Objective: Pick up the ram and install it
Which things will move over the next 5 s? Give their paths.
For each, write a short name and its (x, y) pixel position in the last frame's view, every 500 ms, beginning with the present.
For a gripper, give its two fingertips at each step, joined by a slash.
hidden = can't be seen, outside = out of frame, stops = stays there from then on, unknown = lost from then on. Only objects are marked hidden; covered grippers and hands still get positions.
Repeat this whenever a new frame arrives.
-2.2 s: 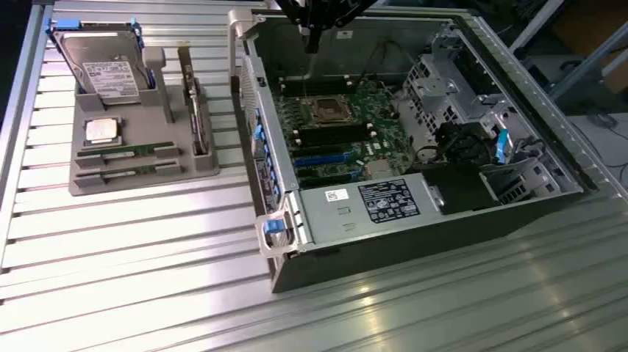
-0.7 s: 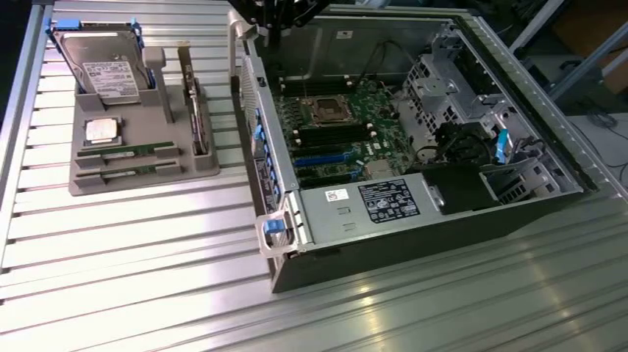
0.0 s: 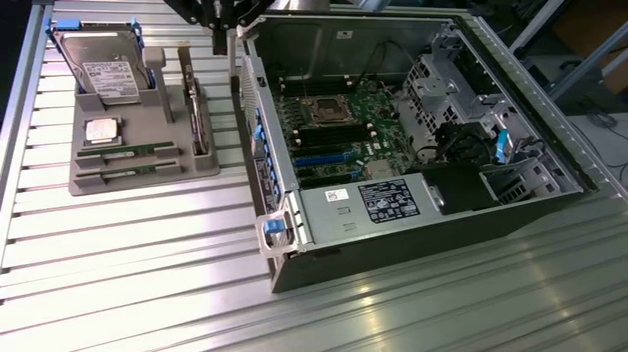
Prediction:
black robot gripper: (217, 55)/(224, 55) (186, 55)/(193, 55) (158, 56)/(166, 56) (143, 58)/(151, 58) (139, 60)/(147, 60) (139, 66)/(147, 66) (141, 73)/(148, 73) (142, 81)/(149, 81) (143, 88)/(150, 88) stops

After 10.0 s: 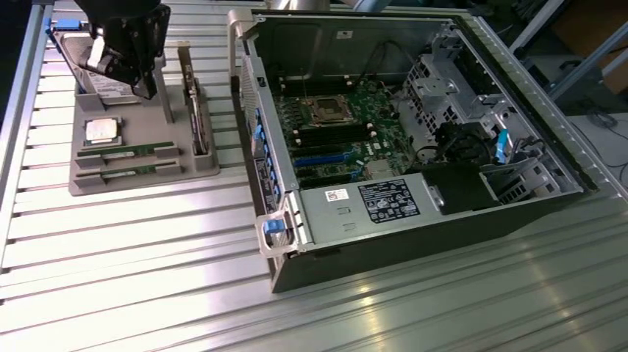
black robot gripper: (147, 98)/(150, 95) (147, 98)/(149, 95) (147, 99)/(148, 96) (146, 100)/(146, 97) (146, 100)/(146, 97) (145, 102)/(145, 99) (145, 105)/(145, 102) (135, 107)/(135, 104) (112, 110)/(112, 107) (110, 113)/(110, 109) (110, 117)/(110, 113)

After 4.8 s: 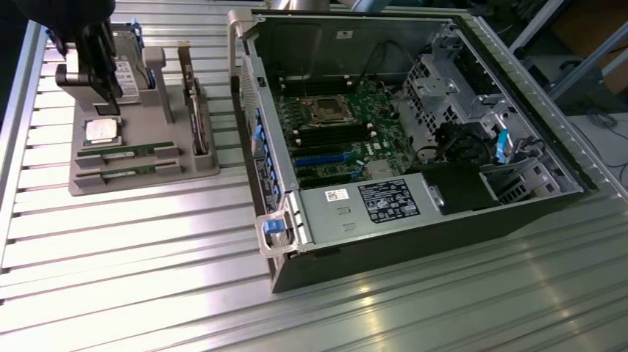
black robot gripper: (109, 114)/(109, 110) (112, 121)/(112, 116) (115, 127)/(115, 121) (118, 134)/(119, 126) (120, 139)/(121, 130) (121, 143)/(122, 133) (121, 147)/(122, 137) (122, 151)/(123, 140) (124, 155)/(124, 143) (126, 159)/(126, 147) (128, 162)/(128, 151)

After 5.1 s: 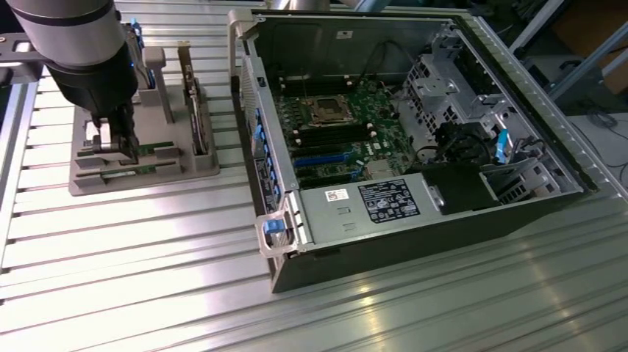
black robot gripper: (129, 163)/(129, 152) (130, 167)/(130, 155) (131, 170)/(131, 158) (133, 173)/(132, 161) (133, 175)/(132, 164) (133, 174)/(132, 165) (134, 173)/(133, 166) (136, 173)/(136, 167) stops

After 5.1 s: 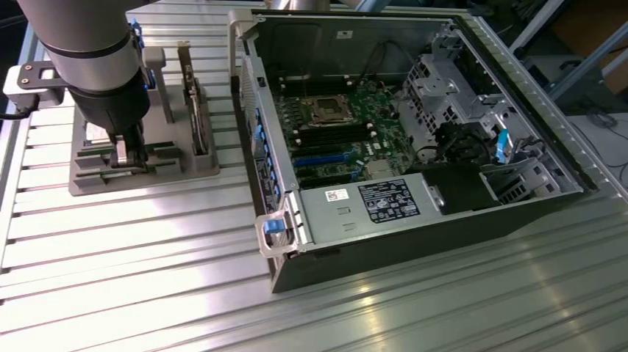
green RAM stick: (128, 171) (127, 170) (126, 167) (124, 163) (122, 159) (119, 154) (116, 148) (108, 133) (100, 119) (92, 105) (81, 88)
black robot gripper: (138, 172)/(138, 167) (138, 170)/(138, 166) (138, 167)/(138, 163) (135, 163)/(135, 159) (133, 158)/(133, 154) (131, 153)/(131, 149) (128, 147)/(128, 143) (122, 132)/(122, 128) (115, 117)/(115, 113) (109, 102)/(109, 98) (100, 84)/(100, 80)

